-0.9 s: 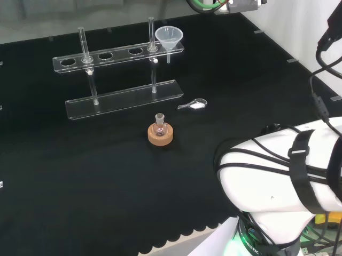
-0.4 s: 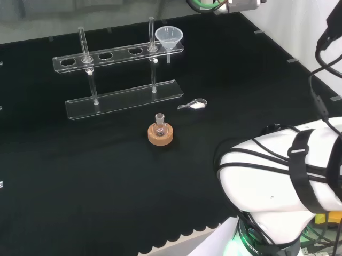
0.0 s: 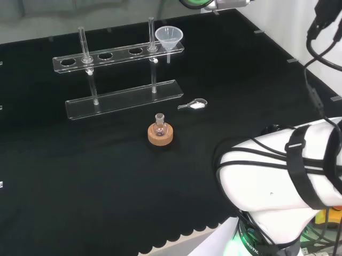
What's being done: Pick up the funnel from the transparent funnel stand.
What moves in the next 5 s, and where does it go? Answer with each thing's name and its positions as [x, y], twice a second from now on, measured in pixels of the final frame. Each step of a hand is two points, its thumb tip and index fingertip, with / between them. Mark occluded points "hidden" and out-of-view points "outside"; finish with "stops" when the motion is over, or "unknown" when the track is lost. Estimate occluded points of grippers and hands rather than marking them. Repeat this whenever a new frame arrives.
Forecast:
five-fingered robot hand: outside outside outside [162, 20]/[174, 7] [160, 28]/[171, 11] [159, 40]/[165, 18] [162, 45]/[163, 22] [164, 48]/[163, 25] [166, 51]/[163, 28] [169, 48]/[164, 30] [168, 43]/[165, 26]

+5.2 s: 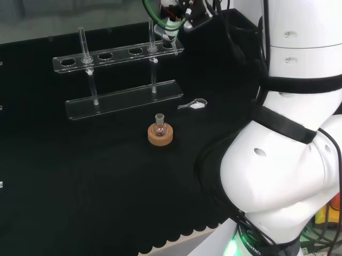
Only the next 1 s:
translucent plastic funnel: [168, 32] [171, 23] [174, 15]
five-fingered robot hand: [167, 41]/[165, 25] [170, 32]/[168, 16] [174, 23]/[171, 7]

